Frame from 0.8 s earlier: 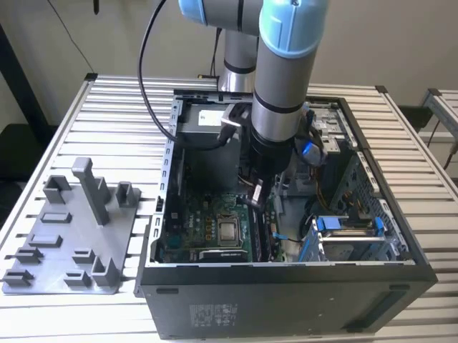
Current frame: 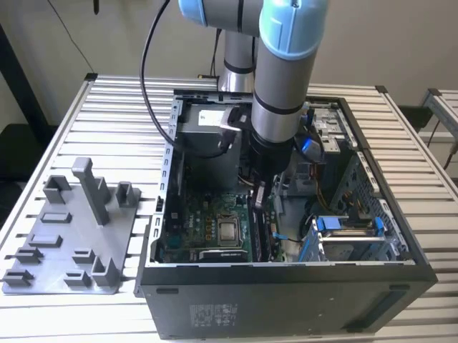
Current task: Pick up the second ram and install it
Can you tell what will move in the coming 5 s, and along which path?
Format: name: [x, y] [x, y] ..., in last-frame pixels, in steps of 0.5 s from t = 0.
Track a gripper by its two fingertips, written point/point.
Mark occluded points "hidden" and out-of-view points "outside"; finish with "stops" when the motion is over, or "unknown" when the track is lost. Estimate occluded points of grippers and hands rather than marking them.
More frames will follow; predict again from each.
black robot gripper: [258, 210]/[260, 203] [259, 211]/[260, 203] [260, 212]/[260, 204] [260, 212]/[260, 204] [262, 215]/[261, 207] [263, 219]/[262, 212] [263, 223]/[262, 215] [263, 225]/[263, 217] [263, 227]/[262, 219] stops

